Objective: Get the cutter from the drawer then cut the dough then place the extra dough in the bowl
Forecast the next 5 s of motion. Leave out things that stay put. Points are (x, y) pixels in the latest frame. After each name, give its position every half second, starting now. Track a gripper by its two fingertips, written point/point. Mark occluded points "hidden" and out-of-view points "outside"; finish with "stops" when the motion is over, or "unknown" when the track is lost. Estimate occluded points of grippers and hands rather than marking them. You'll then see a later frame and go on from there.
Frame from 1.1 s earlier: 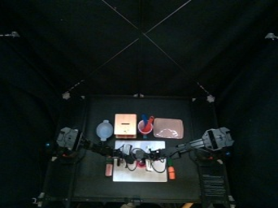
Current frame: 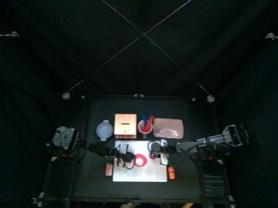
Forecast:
pink dough sheet: (140, 160) (138, 160) (138, 160) (138, 160) (138, 160) (138, 160) (138, 160) (138, 160) (137, 159) (135, 159) (133, 156)
left gripper: (134, 158)/(134, 159) (132, 157)/(132, 158) (134, 154)/(132, 158) (136, 153)/(132, 160) (137, 155)/(133, 161) (137, 156)/(132, 161) (135, 156)/(132, 160) (135, 157)/(133, 159) (134, 157)/(133, 159) (132, 156)/(132, 158) (131, 153)/(130, 155)

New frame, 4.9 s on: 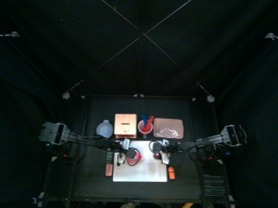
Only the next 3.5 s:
pink dough sheet: (134, 158) (131, 143) (116, 130) (106, 128) (106, 129) stops
left gripper: (131, 155)/(130, 157) (129, 139)/(129, 141) (114, 126)/(114, 128) (104, 125)/(105, 126) (104, 126)/(105, 129) (102, 122)/(106, 128) (105, 123)/(107, 131) (109, 126)/(109, 135)
right gripper: (156, 152)/(155, 157) (156, 152)/(155, 157) (156, 152)/(155, 157) (156, 152)/(155, 157) (156, 152)/(155, 157) (155, 152)/(155, 158) (152, 151)/(152, 158) (149, 149)/(149, 157)

